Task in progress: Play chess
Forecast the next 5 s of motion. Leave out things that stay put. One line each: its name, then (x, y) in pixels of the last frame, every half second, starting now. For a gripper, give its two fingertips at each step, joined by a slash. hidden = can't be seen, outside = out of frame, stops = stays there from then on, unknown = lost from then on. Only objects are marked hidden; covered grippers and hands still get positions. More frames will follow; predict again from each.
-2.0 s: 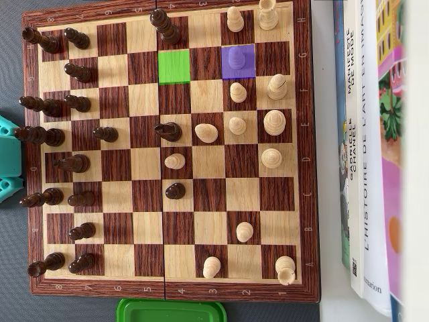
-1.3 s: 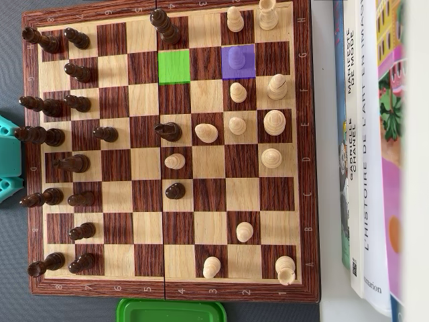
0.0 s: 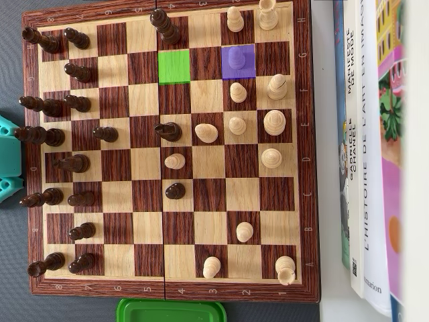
gripper: outside outside outside outside outside outside outside (81, 14)/(86, 41) (122, 55)/(126, 74) (137, 65)/(139, 83) (194, 37)/(197, 54)

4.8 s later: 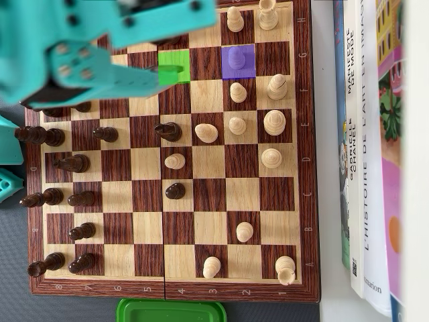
white pawn: (237, 58) (237, 58) (237, 58) (237, 58) (237, 58) (237, 58) (237, 58) (237, 57) (237, 57) (237, 56) (225, 57)
gripper: (170, 43)/(173, 60) (199, 37)/(202, 55) (217, 25)/(221, 47) (228, 30)/(232, 51) (227, 38)/(231, 58) (230, 37)/(234, 57) (234, 43)/(238, 63) (234, 44)/(236, 57) (234, 44)/(236, 56) (234, 44)/(234, 48) (228, 40)/(229, 44)

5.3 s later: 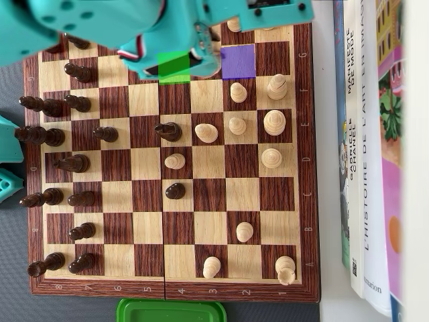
white pawn: (213, 57) (190, 58) (172, 55) (167, 55) (169, 60) (170, 62) stops
gripper: (213, 43)/(214, 47) (185, 51)/(186, 55) (169, 39)/(169, 43) (163, 48)/(163, 52) (162, 55)/(163, 58) (166, 50)/(167, 54) (166, 53)/(166, 57) (166, 53)/(167, 58) (166, 54)/(168, 66) (166, 47)/(168, 60) (163, 41)/(165, 54)

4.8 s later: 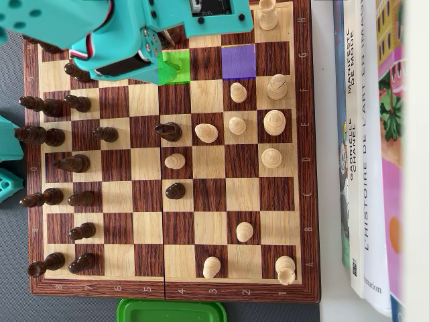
gripper: (166, 47)/(168, 60) (159, 36)/(162, 51) (121, 85)/(122, 101) (101, 143)/(100, 160) (115, 157)/(114, 173) (131, 144)/(131, 160) (129, 131)/(129, 150) (69, 121)/(69, 146) outside outside outside

